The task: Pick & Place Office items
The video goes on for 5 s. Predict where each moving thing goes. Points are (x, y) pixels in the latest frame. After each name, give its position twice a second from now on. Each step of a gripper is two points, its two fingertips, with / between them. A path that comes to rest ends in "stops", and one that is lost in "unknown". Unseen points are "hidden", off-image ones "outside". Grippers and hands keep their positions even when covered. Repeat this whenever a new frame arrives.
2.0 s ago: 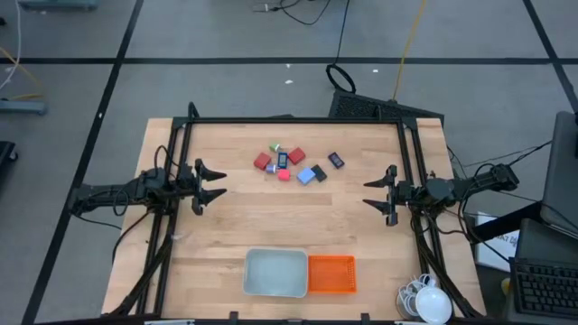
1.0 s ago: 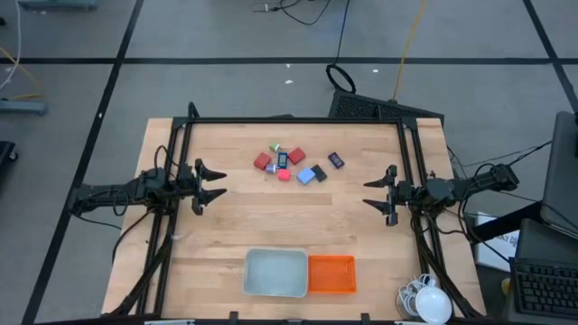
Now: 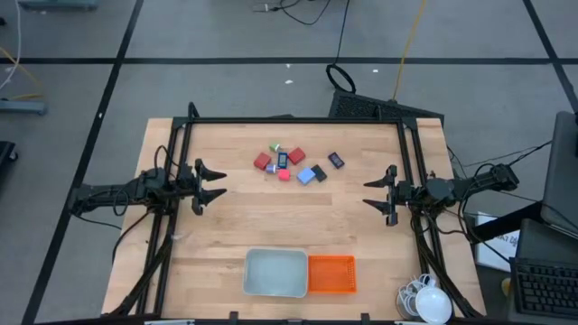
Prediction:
robot's right gripper: (362, 201)/(363, 187) (362, 201)/(363, 187) (362, 201)/(363, 187) (364, 198)/(363, 188) (364, 184)/(366, 176) (359, 175)/(364, 166) (340, 167)/(352, 157) (334, 164)/(346, 154) (332, 166)/(344, 156) stops

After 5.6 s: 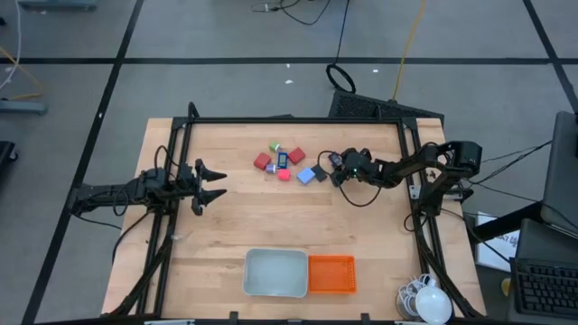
robot's right gripper: (334, 166)/(342, 160) (335, 165)/(342, 160) (335, 165)/(341, 160) (335, 165)/(341, 160) (334, 164)/(340, 160) (333, 164)/(340, 159) (333, 163)/(339, 158) (329, 162)/(335, 157) (326, 164)/(332, 158) stops

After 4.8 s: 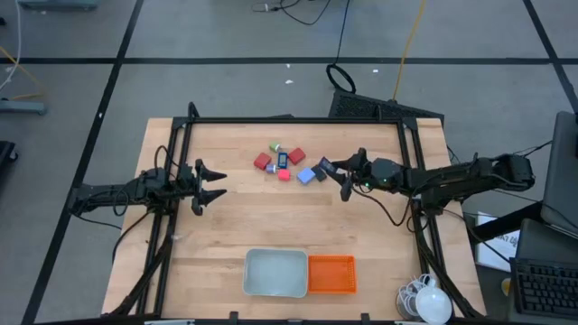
dark blue eraser with label: (328, 166) (329, 166) (329, 170) (329, 181) (330, 192) (333, 208) (341, 234) (354, 258) (361, 273) (358, 284) (343, 283)
robot's right gripper: (327, 169)/(330, 162) (329, 169)/(332, 162) (330, 174)/(332, 166) (331, 185)/(331, 176) (332, 195)/(330, 186) (336, 212)/(332, 202) (346, 238)/(340, 228) (363, 264)/(354, 255) (372, 279)/(363, 269) (364, 285)/(356, 274) (341, 290)/(335, 279)

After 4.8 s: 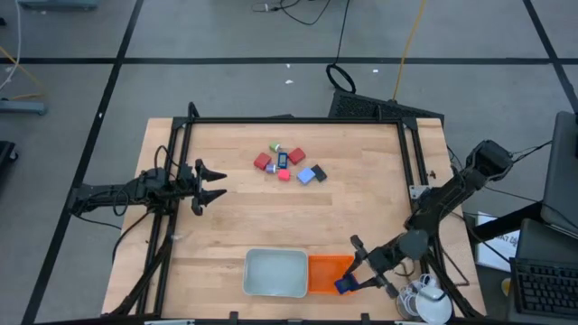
dark blue eraser with label: (345, 284) (341, 281) (337, 277) (334, 276) (332, 278) stops
robot's right gripper: (351, 289)/(343, 278) (336, 286)/(331, 275) (338, 280)/(333, 270) (339, 280)/(334, 269) (335, 283)/(330, 272) (336, 280)/(331, 270) (336, 280)/(331, 270) (336, 280)/(331, 270) stops

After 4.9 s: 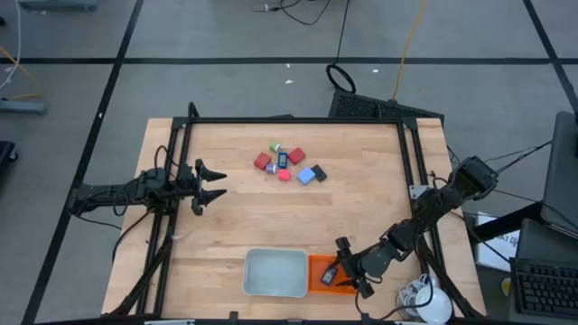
robot's right gripper: (334, 284)/(328, 270) (339, 281)/(332, 266) (342, 277)/(336, 263) (334, 256)/(333, 242) (330, 243)/(332, 229) (332, 222)/(337, 211) (336, 216)/(343, 206) (339, 212)/(346, 203) (339, 204)/(347, 195) (335, 196)/(343, 188) (325, 189)/(335, 177)

